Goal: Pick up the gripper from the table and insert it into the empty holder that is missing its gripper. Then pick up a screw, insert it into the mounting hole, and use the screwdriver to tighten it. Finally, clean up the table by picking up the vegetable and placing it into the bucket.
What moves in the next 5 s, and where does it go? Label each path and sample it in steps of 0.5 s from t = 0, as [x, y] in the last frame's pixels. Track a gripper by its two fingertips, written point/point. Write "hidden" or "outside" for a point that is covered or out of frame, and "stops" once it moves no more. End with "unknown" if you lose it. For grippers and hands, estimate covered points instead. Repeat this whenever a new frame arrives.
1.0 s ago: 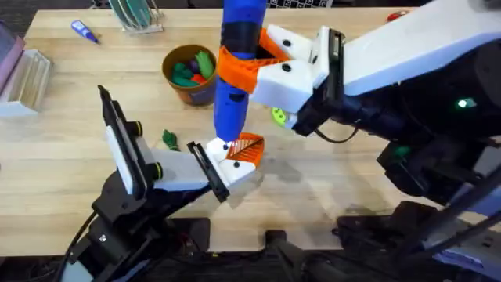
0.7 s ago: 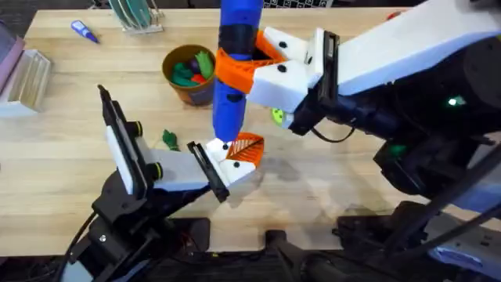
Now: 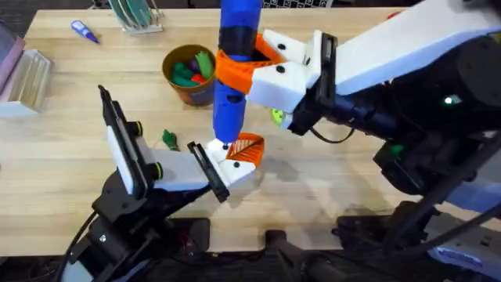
blue electric screwdriver: [236, 60] [236, 60] [237, 52] [267, 17] [341, 60] [334, 73] [330, 81] stops
left gripper: [261, 137]/[264, 140] [261, 137]/[264, 140] [261, 137]/[264, 140] [261, 137]/[264, 140] [261, 137]/[264, 140] [261, 137]/[264, 140] [261, 137]/[264, 140] [261, 137]/[264, 140] [261, 137]/[264, 140] [250, 121]/[278, 159] [218, 110]/[256, 133]
right gripper: [218, 56]/[240, 37] [217, 56]/[239, 37] [219, 45]/[242, 27] [250, 6]/[273, 0] [326, 56]/[340, 42] [324, 75]/[331, 63] [322, 90]/[328, 73] [320, 98]/[333, 67] [319, 107]/[338, 61] [325, 81]/[328, 73] [325, 84]/[328, 75]

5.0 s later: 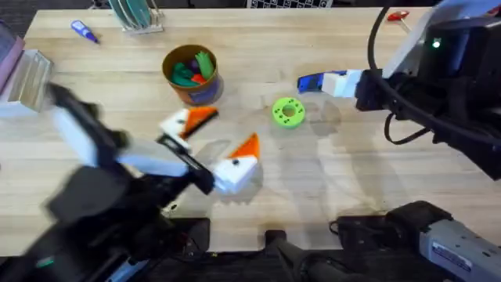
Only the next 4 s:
dark green toy vegetable: hidden hidden [174, 148] [174, 148] [176, 131] [182, 90] [188, 58] [191, 63] [190, 66]
left gripper: [218, 110]/[256, 133] [182, 119]/[229, 130] [153, 133]/[205, 128] [148, 151]/[196, 133] [161, 137]/[197, 122] [170, 90]/[194, 78] [177, 53]/[193, 44] [179, 61]/[201, 50] [165, 65]/[211, 39]

